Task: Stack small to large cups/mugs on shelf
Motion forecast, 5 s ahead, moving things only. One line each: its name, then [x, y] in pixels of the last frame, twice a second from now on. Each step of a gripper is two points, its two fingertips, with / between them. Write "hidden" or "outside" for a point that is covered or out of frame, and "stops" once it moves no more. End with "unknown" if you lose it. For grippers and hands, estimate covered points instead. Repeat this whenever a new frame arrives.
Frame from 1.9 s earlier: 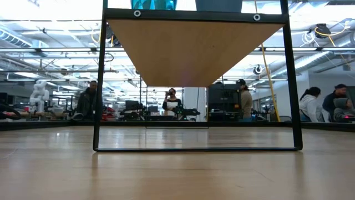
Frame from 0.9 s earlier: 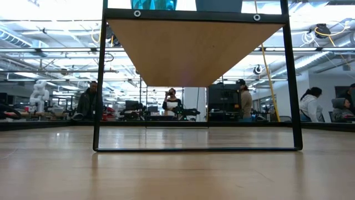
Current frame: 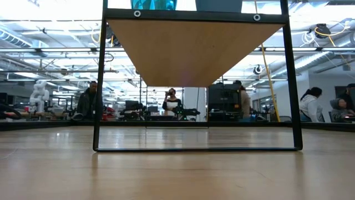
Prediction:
left gripper: outside outside outside [83, 13]/[83, 16] [83, 26]/[84, 28] [84, 36]/[84, 38] [82, 36]/[83, 38] [77, 33]/[78, 35] [75, 32]/[75, 35] [73, 33]/[73, 36] [78, 39]/[78, 40]
right gripper: outside outside outside [266, 9]/[266, 11] [272, 18]/[272, 20] [282, 32]/[282, 34] [286, 32]/[286, 34] [290, 28]/[289, 30] [294, 28]/[294, 30] [298, 29]/[298, 32] [298, 29]/[298, 32]

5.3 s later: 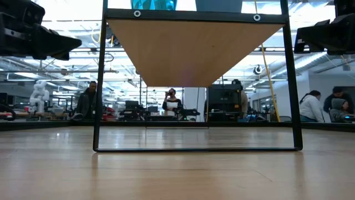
right gripper: [298, 29]/[298, 32] [297, 30]/[297, 32] [288, 36]/[288, 38] [279, 42]/[278, 44] stops

